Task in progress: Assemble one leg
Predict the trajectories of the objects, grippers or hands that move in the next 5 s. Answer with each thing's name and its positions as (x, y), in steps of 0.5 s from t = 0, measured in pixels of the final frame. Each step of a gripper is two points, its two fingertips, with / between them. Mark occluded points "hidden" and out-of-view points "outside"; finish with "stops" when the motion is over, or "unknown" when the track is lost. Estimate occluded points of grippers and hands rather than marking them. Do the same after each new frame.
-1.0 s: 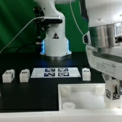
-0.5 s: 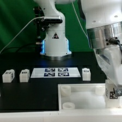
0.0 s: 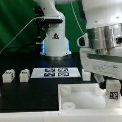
gripper: (105, 89)/outside (101, 91)/outside (107, 91)/outside (108, 90)/(117, 93) (114, 90)/(115, 94) (113, 90)/(114, 95) (109, 88)/outside (110, 81)/outside (112, 80)/outside (112, 80)/outside (112, 80)/outside

